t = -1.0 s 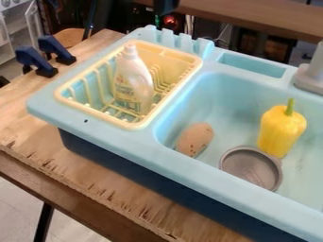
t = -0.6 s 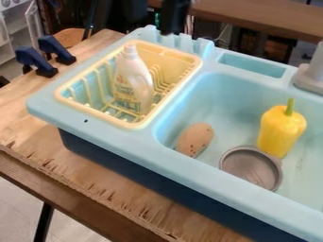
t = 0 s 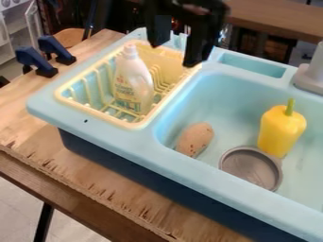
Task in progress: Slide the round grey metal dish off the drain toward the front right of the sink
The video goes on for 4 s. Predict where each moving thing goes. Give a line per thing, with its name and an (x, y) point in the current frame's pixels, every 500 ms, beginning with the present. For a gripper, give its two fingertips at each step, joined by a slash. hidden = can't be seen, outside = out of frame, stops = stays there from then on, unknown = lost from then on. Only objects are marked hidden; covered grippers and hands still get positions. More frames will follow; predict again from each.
round grey metal dish: (251, 170) (251, 170) (251, 170) (251, 170) (254, 171) (264, 176) (283, 184) (299, 190) (299, 190)
brown toy potato: (194, 141) (194, 141) (194, 141) (194, 141) (195, 141) (198, 143) (207, 147) (209, 150) (202, 148)
black robot gripper: (155, 46)/(189, 66) (175, 77)/(203, 103) (178, 93)/(206, 121) (178, 114)/(204, 143) (181, 125)/(207, 154) (185, 138)/(212, 166) (200, 150)/(231, 176) (208, 150)/(242, 174) (195, 123)/(227, 151)

